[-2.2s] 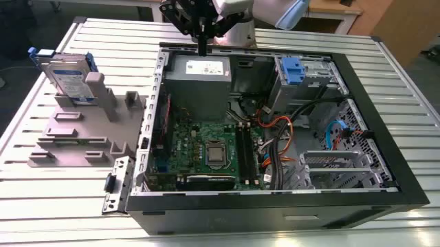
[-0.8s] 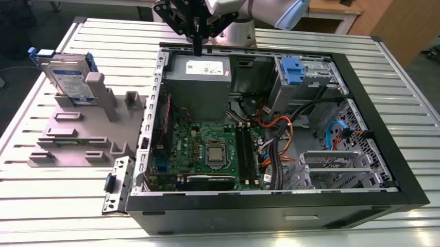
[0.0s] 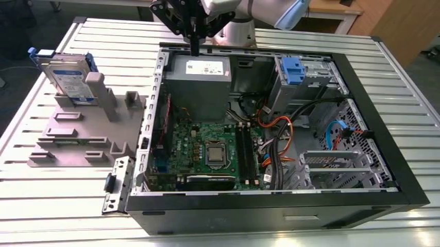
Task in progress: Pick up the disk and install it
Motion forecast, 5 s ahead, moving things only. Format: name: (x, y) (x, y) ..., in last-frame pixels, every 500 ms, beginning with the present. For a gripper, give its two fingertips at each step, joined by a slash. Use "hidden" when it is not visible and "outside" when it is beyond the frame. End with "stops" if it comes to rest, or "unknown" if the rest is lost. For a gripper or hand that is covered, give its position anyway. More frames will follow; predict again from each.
gripper: (196, 53)/(196, 53) (195, 53)/(194, 53) (194, 53)/(194, 53) (194, 53)/(193, 53) (193, 53)/(193, 53) (193, 53)/(192, 53) (192, 53)/(192, 53) (185, 53)/(185, 53) stops

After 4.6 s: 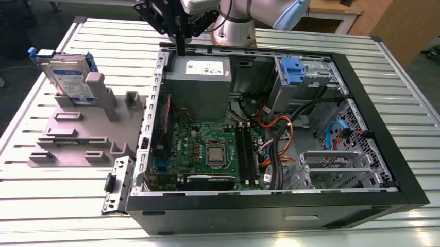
gripper: (183, 53)/(183, 53) (182, 53)/(182, 53) (181, 53)/(181, 53) (181, 53)/(180, 53) (180, 53)/(179, 53) (178, 53)/(178, 53) (177, 53)/(177, 53) stops

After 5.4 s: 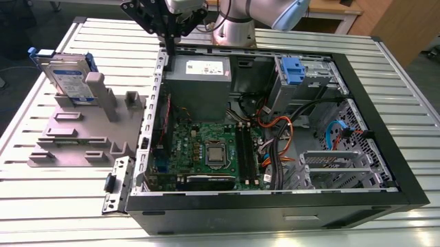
gripper: (173, 53)/(173, 52) (172, 52)/(172, 52) (172, 52)/(171, 52) (171, 52)/(170, 52) (170, 52)/(169, 52) (169, 52)/(169, 52) (168, 52)/(168, 52) (167, 52)/(167, 52) stops

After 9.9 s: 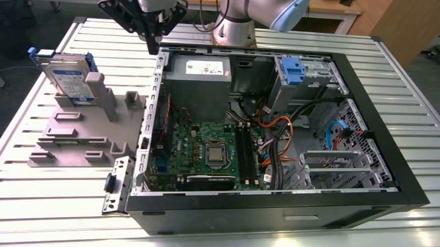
gripper: (156, 52)/(156, 52) (155, 52)/(155, 52) (154, 52)/(154, 52) (153, 52)/(153, 52) (152, 52)/(152, 51) (151, 51)/(151, 51) (150, 51)/(150, 51) stops

